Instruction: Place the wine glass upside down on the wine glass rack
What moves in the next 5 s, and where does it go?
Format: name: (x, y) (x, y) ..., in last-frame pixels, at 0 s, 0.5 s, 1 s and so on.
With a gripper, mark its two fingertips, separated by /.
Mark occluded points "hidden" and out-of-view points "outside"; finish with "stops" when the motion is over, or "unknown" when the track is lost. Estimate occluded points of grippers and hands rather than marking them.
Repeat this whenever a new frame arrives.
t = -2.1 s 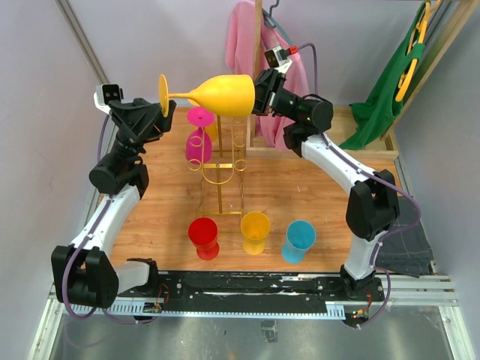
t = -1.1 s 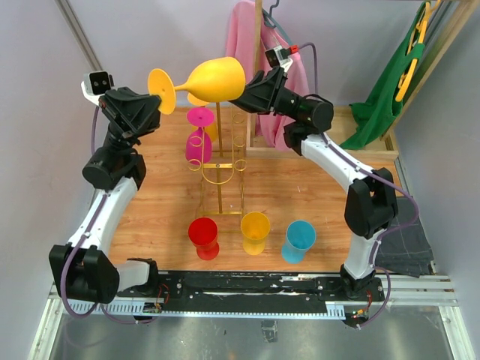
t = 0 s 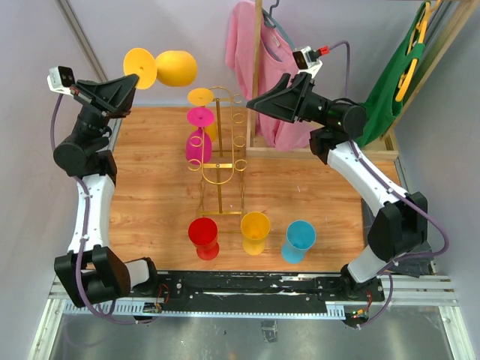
yellow wine glass: (162, 68) (141, 68) (131, 83) (149, 115) (168, 128) (174, 137) (176, 144) (182, 147) (187, 148) (192, 150) (198, 154)
robot's left gripper: (136, 74)/(136, 74) (127, 65)/(127, 65) (119, 79)/(119, 79) (141, 108)/(141, 108) (162, 121)/(162, 121) (168, 128)/(168, 128) (170, 133)/(170, 133) (176, 136)/(176, 136) (181, 137)/(181, 137) (186, 138)/(186, 138) (193, 142)/(193, 142)
robot's right gripper: (255, 105)/(247, 104) (254, 107)/(247, 106) (254, 107)/(247, 106) (253, 108)/(246, 108) (255, 112)/(249, 111) (254, 113)/(248, 112) stops

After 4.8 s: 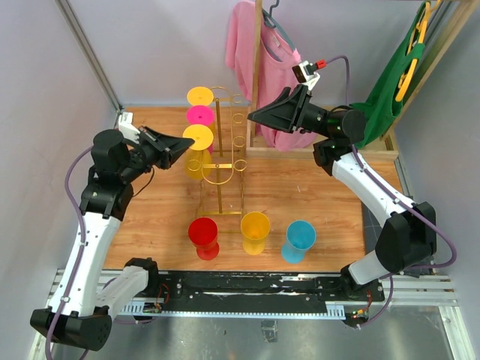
blue wine glass: (299, 241) (299, 241) (299, 241) (299, 241) (299, 241) (299, 241) (299, 241) (297, 242) (303, 219) (307, 156) (253, 105)
robot's left gripper: (192, 140)/(192, 140) (193, 148)/(193, 147) (191, 153)/(194, 147) (179, 163)/(184, 154) (161, 165)/(168, 157) (161, 169)/(169, 162) (164, 170)/(171, 163) (165, 170)/(173, 162) (165, 169)/(172, 161) (161, 164)/(168, 156) (170, 147)/(173, 141)
robot's right gripper: (253, 116)/(248, 115) (253, 116)/(248, 116) (254, 118)/(249, 118) (259, 141)/(260, 139) (286, 193)/(294, 190) (309, 234)/(319, 231) (311, 238)/(322, 236) (311, 234)/(313, 233) (318, 219)/(319, 219) (336, 153)/(337, 153) (278, 94)/(278, 94)

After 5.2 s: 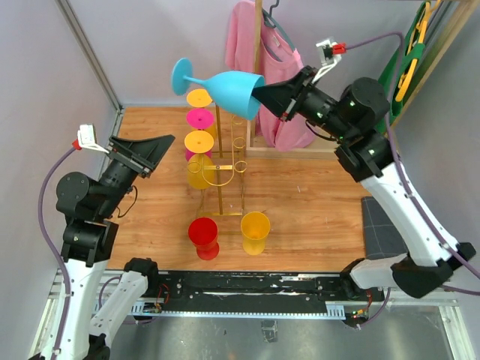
blue wine glass: (224, 90) (239, 69) (240, 76) (228, 96) (217, 106) (209, 103) (201, 97) (193, 91) (173, 69) (166, 100) (162, 144)
robot's left gripper: (171, 139)/(173, 134) (189, 117)/(187, 114) (187, 110)/(173, 109) (178, 110)/(159, 112) (171, 109)/(149, 115) (162, 117)/(154, 119) (158, 120)/(158, 120) (142, 118)/(142, 118) (153, 88)/(153, 88) (123, 103)/(123, 103) (134, 141)/(134, 141)
robot's right gripper: (253, 89)/(253, 89) (259, 69)/(259, 69) (252, 75)/(251, 75) (243, 93)/(243, 93) (226, 105)/(226, 105) (222, 107)/(222, 107) (222, 108)/(219, 108) (232, 117)/(226, 117) (262, 135)/(256, 133) (265, 143)/(259, 140) (264, 145)/(258, 142)

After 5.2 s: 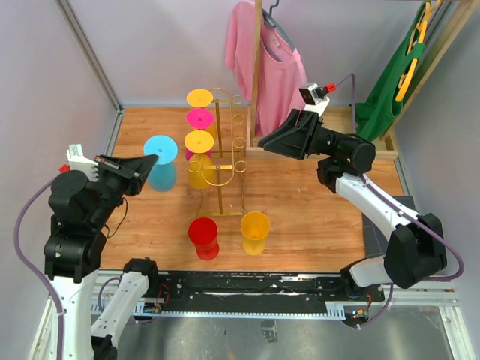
blue wine glass: (161, 163) (174, 169) (185, 175) (190, 176) (194, 178) (197, 183) stops
robot's left gripper: (155, 155)/(155, 155) (173, 162)/(173, 162) (177, 165)/(177, 165) (183, 166)/(183, 166) (188, 170)/(188, 170) (190, 174)/(191, 171) (187, 180)/(191, 172) (180, 184)/(186, 175) (166, 182)/(174, 174) (158, 196)/(168, 189) (155, 205)/(166, 198)
robot's right gripper: (264, 145)/(258, 143) (264, 147)/(259, 145) (264, 147)/(259, 145) (262, 146)/(257, 144) (261, 146)/(256, 144) (261, 148)/(256, 146) (263, 149)/(257, 147) (266, 167)/(263, 163) (276, 196)/(280, 191) (277, 213)/(282, 208) (271, 223)/(277, 218)

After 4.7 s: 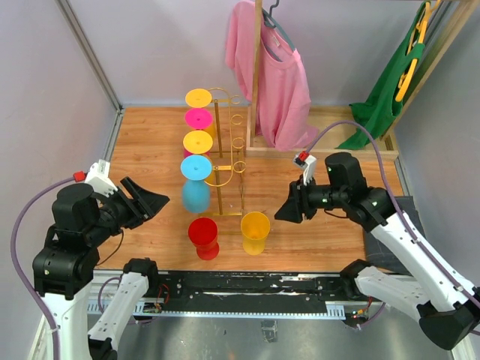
yellow wine glass: (255, 232) (255, 232) (255, 232) (268, 228) (292, 198) (297, 154) (255, 118) (251, 82) (251, 96) (219, 109) (207, 112)
robot's left gripper: (156, 202)/(168, 196) (155, 205)/(167, 197) (155, 204)/(166, 196) (155, 204)/(166, 197) (150, 199)/(161, 191) (140, 184)/(151, 176) (157, 153)/(162, 145) (164, 137)/(160, 132) (175, 119)/(161, 115) (168, 125)/(148, 124) (161, 130)/(145, 130)
robot's right gripper: (275, 216)/(281, 211) (269, 224)/(276, 219) (264, 225)/(270, 220) (272, 223)/(272, 223) (299, 197)/(300, 196) (328, 147)/(329, 147) (282, 108)/(282, 108) (279, 77)/(279, 77) (263, 91)/(262, 91) (228, 104)/(227, 104) (215, 107)/(215, 107)

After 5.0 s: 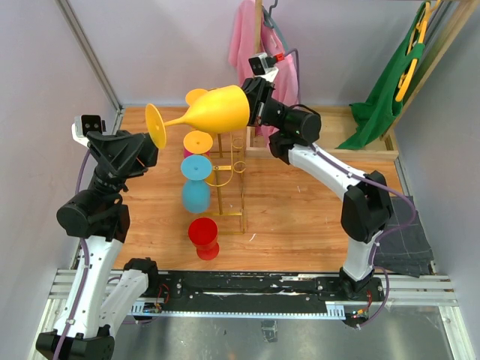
yellow wine glass: (206, 112) (203, 119) (189, 115) (194, 112) (201, 110) (209, 106) (241, 96) (269, 124) (266, 142) (262, 159) (255, 164)
robot's left gripper: (160, 130)/(146, 130) (153, 129)/(153, 129) (137, 124)/(137, 124) (133, 122)/(133, 122) (160, 121)/(160, 121) (180, 100)/(180, 100) (215, 83)/(215, 83) (254, 109)/(254, 109) (257, 139)/(257, 139) (254, 146)/(254, 146) (248, 150)/(248, 150)
robot's right gripper: (214, 108)/(214, 108) (213, 111)/(211, 111) (220, 118)/(212, 118) (246, 132)/(242, 125) (278, 148)/(282, 137) (292, 155)/(298, 145) (296, 156)/(303, 147) (316, 154)/(327, 144) stops

